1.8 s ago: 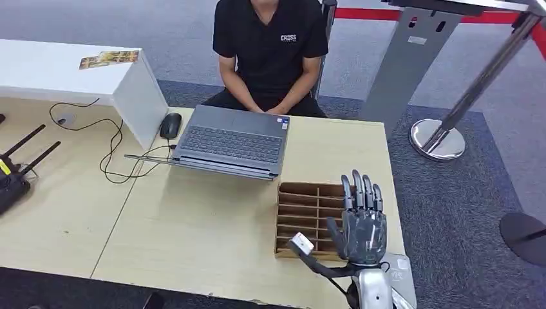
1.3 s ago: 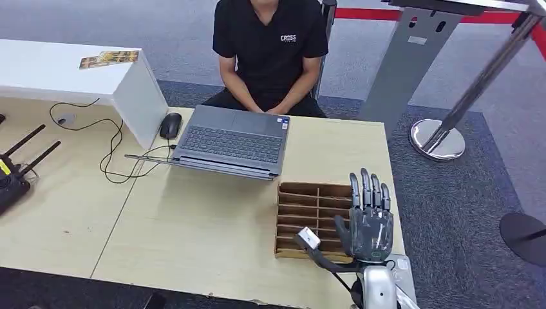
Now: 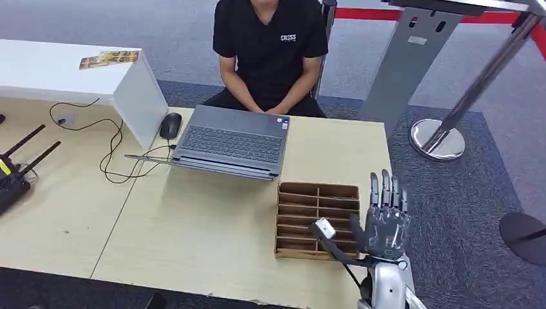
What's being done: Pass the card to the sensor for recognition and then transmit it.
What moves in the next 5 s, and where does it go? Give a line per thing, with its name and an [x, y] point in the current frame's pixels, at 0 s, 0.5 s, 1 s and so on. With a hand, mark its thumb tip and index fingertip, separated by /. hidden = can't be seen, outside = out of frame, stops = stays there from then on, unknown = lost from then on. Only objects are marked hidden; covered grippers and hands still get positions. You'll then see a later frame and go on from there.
five-fingered robot hand: [353, 216]/[373, 174] [358, 214]/[380, 173] [360, 213]/[381, 172] [357, 211]/[380, 170] [355, 209]/[378, 168] [352, 207]/[376, 166] [352, 207]/[376, 166] [351, 205]/[375, 164] [347, 204]/[371, 162] [345, 205]/[368, 163] [345, 204]/[364, 165]

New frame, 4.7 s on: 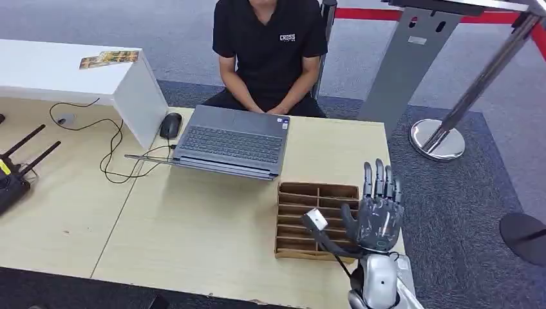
five-fingered robot hand: [345, 205]/[367, 163] [346, 204]/[363, 167] [347, 201]/[357, 176] [344, 205]/[357, 172] [342, 209]/[361, 166] [342, 209]/[360, 167] [340, 210]/[358, 169] [341, 209]/[354, 172] [341, 207]/[352, 176] [343, 205]/[350, 183] [344, 204]/[351, 191]

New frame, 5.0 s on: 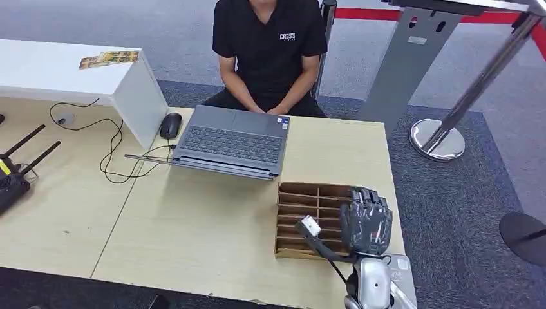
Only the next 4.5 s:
tan printed card: hidden hidden hidden [375, 194] [373, 183] [353, 178] [335, 178] [323, 161] [311, 135] [300, 111]
tan printed card: hidden hidden hidden [268, 99] [263, 103] [258, 108] [257, 108] hidden hidden hidden
five-fingered robot hand: [344, 204]/[351, 191] [344, 204]/[348, 195] [350, 203]/[352, 198] [372, 205]/[373, 200] [377, 195]/[378, 189] [357, 190]/[359, 184] [341, 190]/[342, 184] [333, 196]/[349, 181] [326, 206]/[365, 177] [320, 215]/[381, 174]
human hand on the left: [264, 113]/[267, 117] [264, 113]/[267, 117] [265, 108]/[267, 115] [266, 92]/[268, 106] [262, 98]/[264, 107] [257, 107]/[256, 111] [254, 107]/[253, 112] [236, 108]/[233, 112] [211, 110]/[203, 115] [187, 112]/[176, 117]
human hand on the right: [267, 112]/[269, 117] [267, 112]/[269, 117] [268, 109]/[269, 115] [271, 99]/[272, 105] [344, 120]/[342, 142] [369, 141]/[371, 166] [348, 158]/[350, 175] [331, 151]/[333, 162] [317, 130]/[320, 138] [305, 110]/[308, 115]

